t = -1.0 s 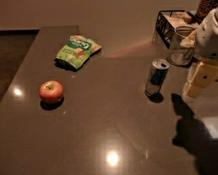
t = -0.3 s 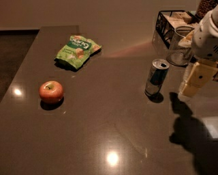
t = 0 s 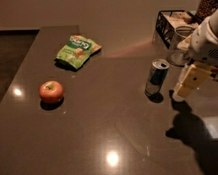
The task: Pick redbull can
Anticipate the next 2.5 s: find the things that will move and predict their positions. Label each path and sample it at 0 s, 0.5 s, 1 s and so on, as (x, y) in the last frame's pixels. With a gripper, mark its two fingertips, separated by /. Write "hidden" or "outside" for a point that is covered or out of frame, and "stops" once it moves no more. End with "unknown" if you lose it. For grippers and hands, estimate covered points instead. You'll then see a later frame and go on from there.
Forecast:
Red Bull can: (157, 78) (157, 78) (157, 78) (156, 77) (155, 77) (155, 68)
robot gripper: (177, 99)/(178, 46) (168, 96)/(174, 49) (160, 94)/(168, 52) (154, 87)/(162, 58) (153, 79)/(159, 63) (153, 70)/(159, 52)

